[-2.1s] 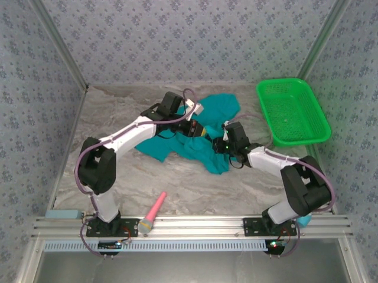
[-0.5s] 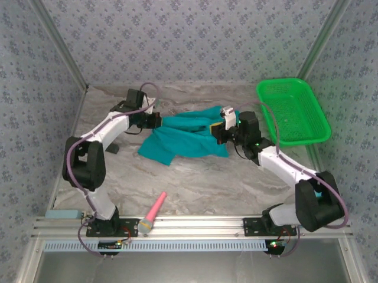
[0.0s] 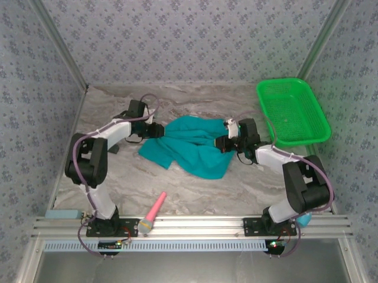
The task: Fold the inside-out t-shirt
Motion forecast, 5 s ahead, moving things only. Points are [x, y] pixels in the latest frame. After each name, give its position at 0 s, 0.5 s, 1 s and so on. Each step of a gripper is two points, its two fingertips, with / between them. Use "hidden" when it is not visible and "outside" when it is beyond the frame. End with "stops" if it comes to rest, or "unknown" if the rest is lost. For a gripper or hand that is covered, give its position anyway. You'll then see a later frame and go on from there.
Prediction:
teal t-shirt: [190, 146] [194, 151] [199, 146] [205, 150] [208, 154] [208, 154] [201, 150] [193, 153] [195, 151] [197, 148] [199, 146]
robot's left gripper: [157, 134]/[163, 133] [198, 136]/[204, 142] [198, 133]/[198, 133] [176, 137]/[177, 137] [167, 137]/[173, 136] [189, 152]/[195, 154] [175, 132]/[175, 132] [158, 142]/[163, 140] [187, 139]/[193, 140] [185, 137]/[186, 137] [164, 154]/[168, 153]
robot's right gripper: [215, 141]/[215, 141] [223, 151]/[224, 151] [226, 144]/[227, 144] [233, 144]/[233, 144] [227, 143]/[236, 142] [215, 158]/[220, 154] [218, 134]/[219, 134] [226, 150]/[231, 148] [209, 147]/[216, 140] [219, 139]/[219, 139] [225, 154]/[231, 150]

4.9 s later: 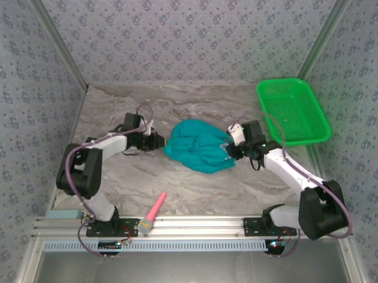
teal t-shirt: [199, 146] [201, 146] [199, 149] [197, 151] [196, 153] [196, 153] [196, 153] [197, 152] stops
robot's left gripper: [165, 144]/[166, 144] [170, 138]/[176, 138] [172, 147]/[176, 147] [169, 121]/[170, 121] [161, 149]/[166, 147] [184, 169]/[191, 170] [192, 176]/[192, 176] [178, 154]/[190, 155] [172, 152]/[185, 153] [183, 151]/[195, 156] [188, 148]/[192, 150]
robot's right gripper: [228, 149]/[233, 146] [203, 141]/[208, 133] [194, 144]/[194, 144] [199, 123]/[199, 123] [205, 166]/[206, 156] [207, 151]/[211, 142] [199, 139]/[199, 139] [189, 124]/[190, 122] [204, 142]/[213, 141] [200, 166]/[207, 168] [205, 163]/[206, 163]

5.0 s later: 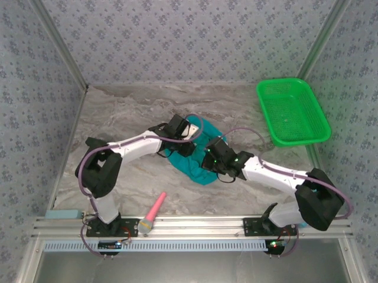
teal t-shirt: [197, 150] [197, 150] [198, 148] [203, 133] [208, 119] [209, 122] [206, 129] [203, 68] [205, 77] [206, 103] [208, 129]
robot's left gripper: [188, 148]/[192, 150] [181, 137]/[188, 141] [189, 145]/[195, 150] [187, 135]/[188, 135] [174, 74]/[175, 75] [179, 111]/[179, 111] [165, 65]/[166, 65] [167, 35]/[168, 36] [177, 145]/[179, 147] [167, 150]/[179, 157] [180, 146]/[190, 148]
robot's right gripper: [205, 163]/[206, 163] [209, 164]/[209, 164] [209, 164]/[209, 164] [214, 161]/[214, 161] [239, 83]/[239, 83] [236, 101]/[237, 101] [245, 68]/[245, 68] [244, 37]/[244, 37] [233, 139]/[234, 139] [233, 161]/[242, 164] [206, 148]/[213, 149]

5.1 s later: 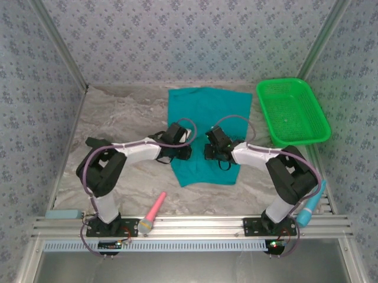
teal t-shirt: [209, 134] [209, 143] [209, 143] [209, 143] [209, 144] [209, 149] [208, 150] stops
robot's left gripper: [186, 153]/[189, 153] [185, 165]/[192, 169] [190, 143]/[198, 149] [195, 146]/[202, 154] [199, 147]/[199, 147] [202, 152]/[202, 152] [195, 153]/[196, 153] [186, 155]/[190, 156] [183, 158]/[188, 159] [193, 163]/[199, 166] [185, 161]/[186, 162]
robot's right gripper: [209, 151]/[211, 151] [224, 155]/[231, 156] [209, 157]/[215, 157] [208, 159]/[214, 159] [208, 159]/[214, 159] [201, 156]/[206, 157] [199, 159]/[199, 159] [205, 178]/[205, 178] [219, 168]/[221, 167] [206, 163]/[212, 160] [215, 158]/[216, 158]

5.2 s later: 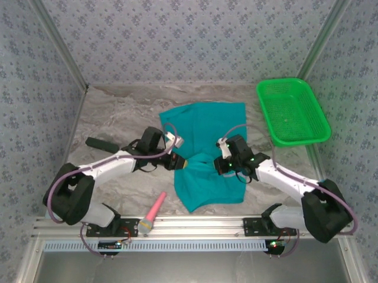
robot's left gripper: [186, 163]/[187, 164] [190, 163]/[195, 165] [192, 171]/[196, 173] [198, 163]/[199, 163] [191, 167]/[196, 167] [197, 176]/[202, 177] [196, 180]/[196, 180] [201, 176]/[201, 176] [198, 183]/[198, 184] [190, 185]/[193, 189] [198, 178]/[201, 183]
robot's right gripper: [215, 164]/[216, 164] [207, 159]/[212, 156] [203, 173]/[207, 172] [196, 180]/[196, 180] [209, 184]/[214, 181] [206, 178]/[210, 176] [218, 173]/[218, 173] [208, 170]/[214, 168] [204, 181]/[206, 180] [211, 165]/[212, 165] [225, 182]/[230, 182]

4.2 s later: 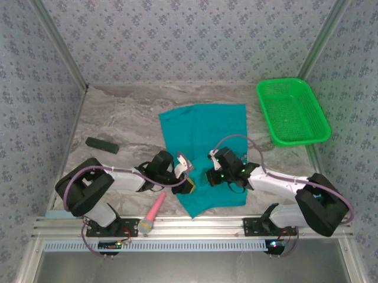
robot's left gripper: [193, 185]/[195, 188] [196, 179]/[199, 183] [200, 179]/[203, 184] [204, 195]/[206, 198] [196, 193]/[198, 201] [199, 173]/[203, 181] [196, 170]/[197, 171] [200, 169]/[200, 169] [200, 168]/[200, 169] [193, 168]/[198, 171] [203, 182]/[205, 185]
robot's right gripper: [208, 175]/[208, 175] [219, 179]/[219, 179] [218, 176]/[224, 175] [219, 179]/[220, 178] [226, 173]/[232, 174] [215, 175]/[222, 176] [212, 177]/[220, 182] [210, 174]/[216, 178] [207, 169]/[214, 174] [213, 175]/[222, 179] [210, 171]/[218, 177]

